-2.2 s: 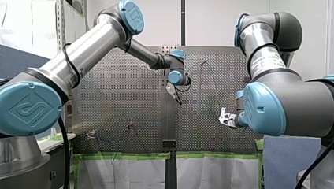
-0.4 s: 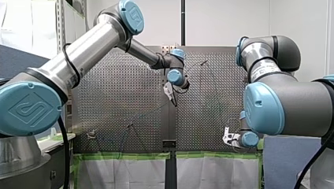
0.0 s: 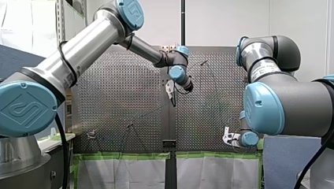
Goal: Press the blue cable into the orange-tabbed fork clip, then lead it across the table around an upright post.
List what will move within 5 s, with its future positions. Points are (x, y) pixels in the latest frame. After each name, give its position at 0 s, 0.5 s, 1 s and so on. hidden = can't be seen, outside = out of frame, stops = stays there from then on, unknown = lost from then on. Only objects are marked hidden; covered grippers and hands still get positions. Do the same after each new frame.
robot's left gripper: (190, 87) (189, 79) (187, 56) (188, 49) (192, 51) (191, 53) (187, 55) (184, 56) (184, 56) (179, 54) (178, 43)

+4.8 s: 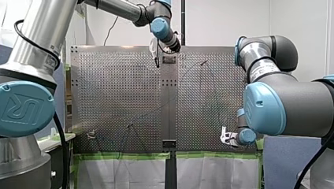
robot's left gripper: (177, 47) (175, 37) (169, 27) (164, 22) (167, 45) (165, 59) (160, 75) (154, 92) (149, 101) (151, 104) (150, 107)

